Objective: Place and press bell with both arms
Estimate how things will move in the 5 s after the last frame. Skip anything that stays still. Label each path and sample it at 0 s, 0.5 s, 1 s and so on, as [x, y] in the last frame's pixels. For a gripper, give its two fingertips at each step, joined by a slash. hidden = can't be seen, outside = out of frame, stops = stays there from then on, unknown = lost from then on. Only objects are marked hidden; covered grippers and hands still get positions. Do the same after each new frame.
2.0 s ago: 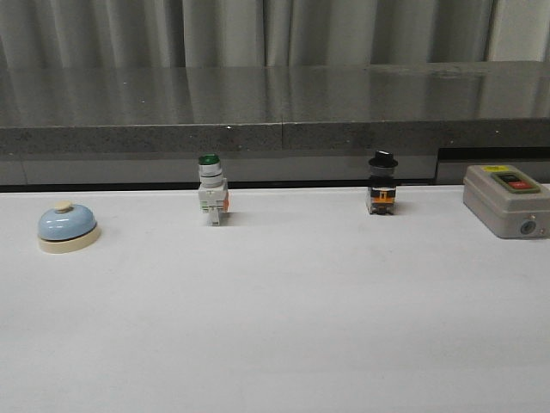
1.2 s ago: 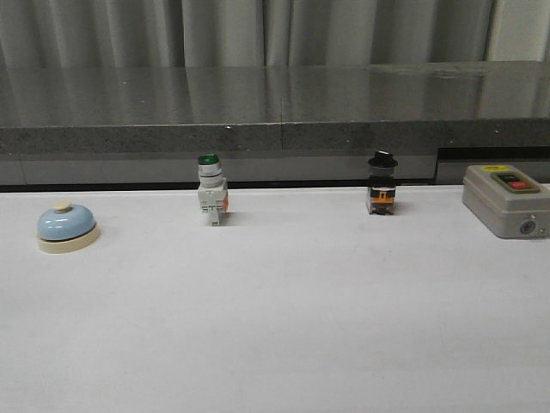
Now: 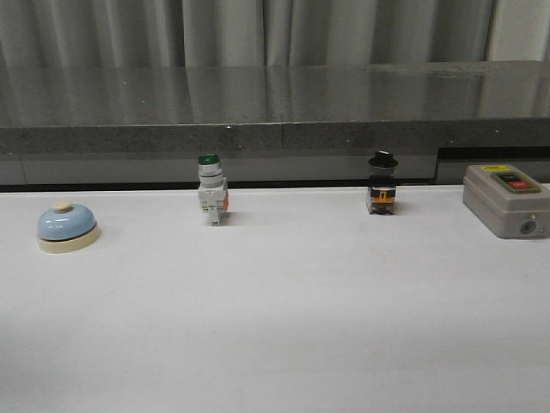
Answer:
blue bell with cream base: [68, 228] [68, 228] [68, 228] [68, 228] [66, 221] [62, 203] [129, 148] [280, 192] [297, 258] stops
robot's left gripper: outside outside [2, 112]/[64, 112] [36, 195]/[91, 200] [47, 236]/[98, 241] [52, 237]/[89, 240] [121, 155]/[160, 160] [275, 201]/[316, 214] [288, 263]/[328, 280] [284, 260]/[337, 283] [290, 162]/[349, 175]

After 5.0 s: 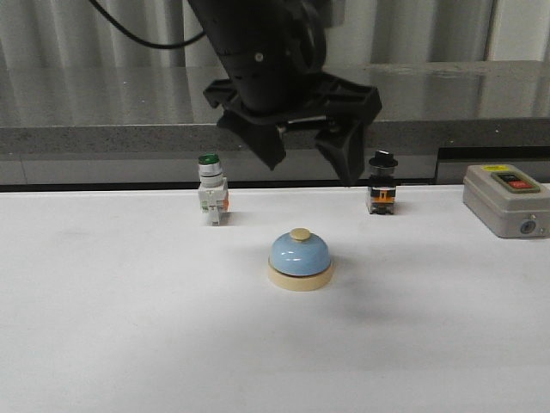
robot's left gripper: [290, 162]/[349, 175] [129, 87]/[186, 87] outside outside outside outside outside outside outside stops

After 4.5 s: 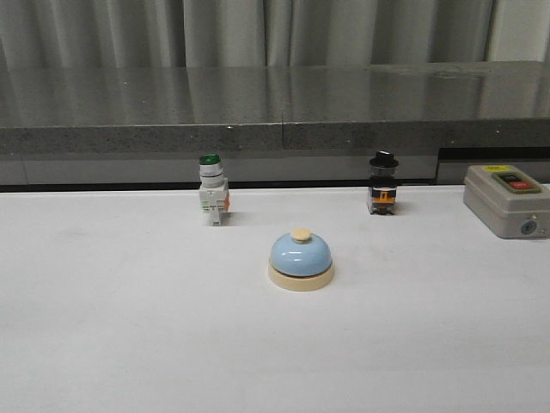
robot's right gripper: outside outside outside outside [545, 118]/[545, 118] [355, 171]/[355, 171] [304, 205]/[304, 205] [303, 239]/[303, 239] [308, 180]/[308, 180] [464, 78]/[464, 78] outside

